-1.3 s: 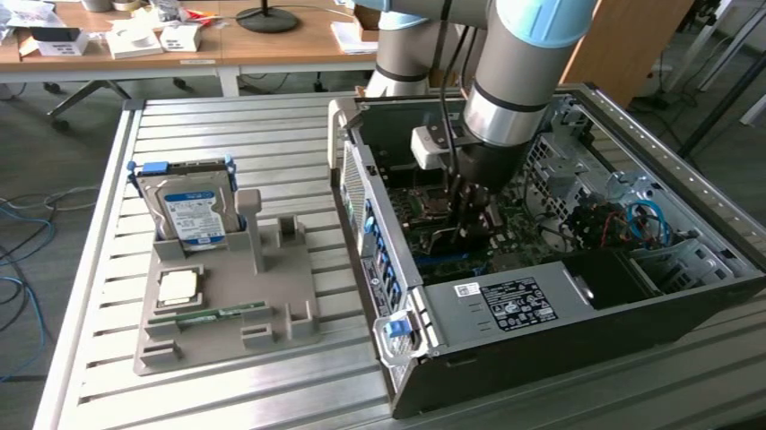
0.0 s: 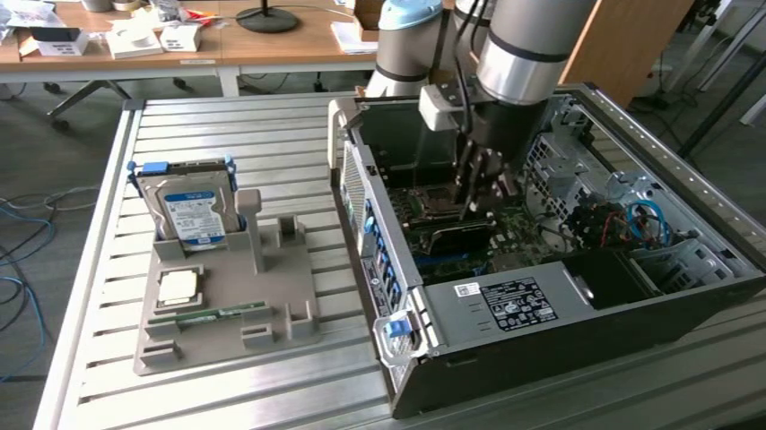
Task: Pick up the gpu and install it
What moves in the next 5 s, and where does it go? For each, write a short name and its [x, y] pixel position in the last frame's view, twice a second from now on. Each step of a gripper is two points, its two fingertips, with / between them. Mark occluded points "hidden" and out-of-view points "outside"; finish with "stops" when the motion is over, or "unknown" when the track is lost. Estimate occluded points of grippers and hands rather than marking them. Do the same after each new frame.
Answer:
gripper: [461, 200]/[468, 214] [465, 188]/[473, 202] [469, 177]/[477, 191] [469, 177]/[477, 191] [469, 177]/[477, 191] [469, 177]/[477, 191] [471, 182]/[474, 187] [473, 184]/[473, 184] [473, 184]/[473, 184] [472, 186]/[472, 187] [470, 192]/[470, 192]

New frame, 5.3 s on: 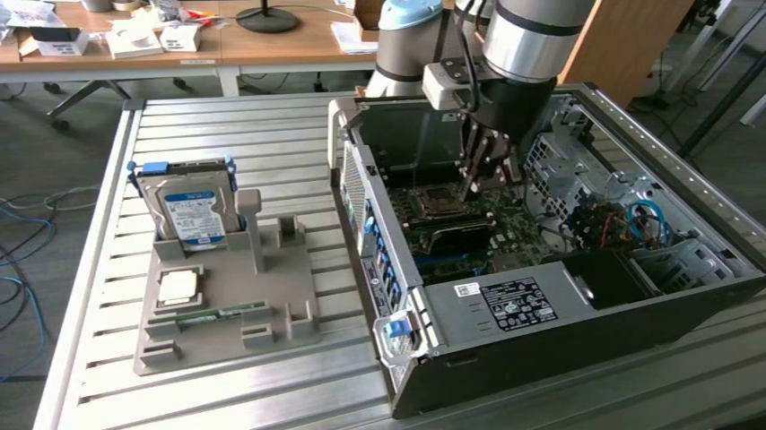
gripper: [469, 195]/[469, 195] [466, 200]/[466, 200] [463, 205]/[463, 205] [460, 210]/[460, 210] [459, 212]/[459, 212] [455, 212]/[455, 212] [451, 211]/[451, 211] [447, 214]/[448, 214] [446, 215]/[446, 216] stops

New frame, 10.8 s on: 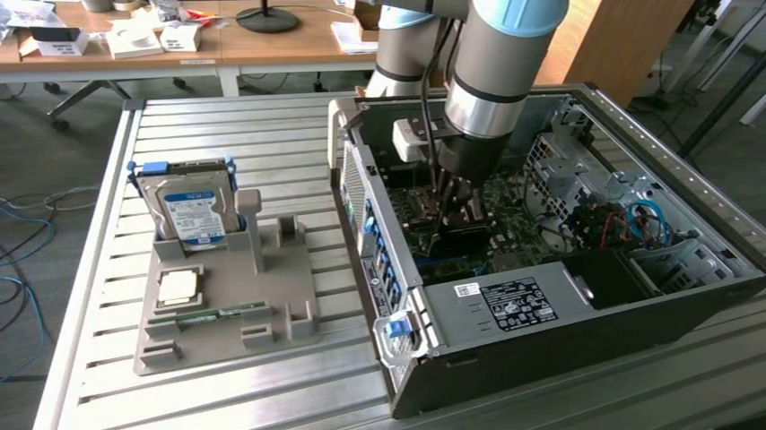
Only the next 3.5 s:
gripper: [441, 227]/[442, 228] [441, 227]/[441, 228] [442, 225]/[442, 226] [443, 221]/[443, 221] [445, 215]/[445, 216] [447, 208]/[447, 209] [450, 201]/[450, 201] [452, 193]/[452, 193]

